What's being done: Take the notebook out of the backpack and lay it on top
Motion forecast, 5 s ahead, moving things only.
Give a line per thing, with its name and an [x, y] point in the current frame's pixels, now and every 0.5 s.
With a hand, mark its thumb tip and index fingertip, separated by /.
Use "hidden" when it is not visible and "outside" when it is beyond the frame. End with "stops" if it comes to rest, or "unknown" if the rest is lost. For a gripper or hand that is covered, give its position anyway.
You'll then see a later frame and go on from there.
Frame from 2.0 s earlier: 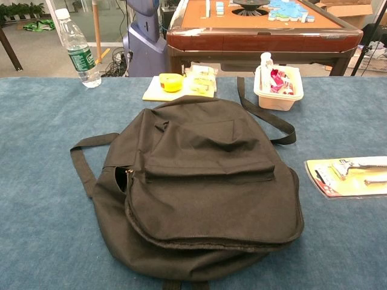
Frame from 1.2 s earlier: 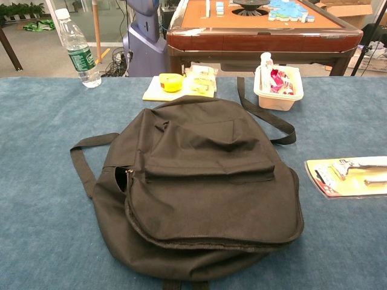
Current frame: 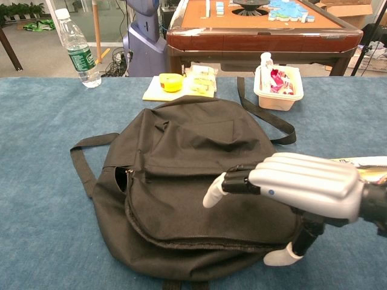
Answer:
black backpack: [195, 188] [194, 188] [191, 187] [190, 187] [191, 187] [193, 179] [195, 167] [196, 162] [196, 163] [196, 166] [197, 167]
left robot hand: outside outside outside outside outside outside [41, 140]/[70, 124] [69, 166]/[99, 151] [100, 195]/[134, 177] [115, 198]/[163, 169] [132, 204]/[184, 171]
right robot hand: [265, 260]/[206, 205] [253, 242]/[201, 188] [258, 213]/[210, 159] [255, 208]/[212, 164] [230, 167]/[215, 158] [234, 94]/[227, 91] [237, 71]/[229, 69] [237, 61]/[229, 60] [237, 64]/[230, 63] [238, 70]/[231, 69] [237, 72]/[230, 71]

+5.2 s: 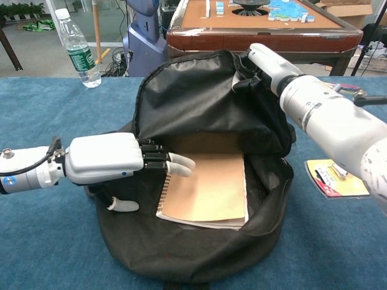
black backpack: [197, 167] [197, 169] [197, 169] [197, 170] [198, 170] [198, 170] [199, 171] [196, 178] [192, 187] stops
brown spiral notebook: [206, 180] [206, 180] [210, 180] [213, 179] [214, 178] [210, 179] [189, 169] [144, 118] [91, 66] [82, 65] [97, 86]
left robot hand: [137, 207]/[190, 173] [153, 210]/[205, 175] [163, 212]/[211, 178] [170, 205]/[212, 175] [177, 194]/[207, 176] [178, 183]/[193, 184] [158, 143]/[175, 151] [106, 69]/[123, 76] [53, 0]/[69, 0] [60, 9]/[77, 8] [96, 46]/[114, 40]
right robot hand: [236, 72]/[229, 71] [235, 76]/[228, 74] [236, 76]/[229, 75] [240, 78]/[232, 76] [243, 78]/[235, 77] [247, 78]/[239, 76] [254, 79]/[245, 78] [247, 115]/[238, 90] [243, 157]/[230, 99] [288, 140]/[262, 59] [347, 86]/[349, 0]

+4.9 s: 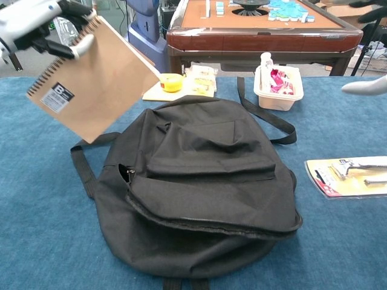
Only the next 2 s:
brown spiral notebook: [95, 81] [109, 119] [131, 163] stops
left robot hand: [92, 37]/[110, 33] [125, 100]/[141, 86] [102, 103]/[128, 76] [13, 101]/[29, 74] outside
right robot hand: [343, 89]/[345, 0] [371, 67]/[377, 0] outside outside outside

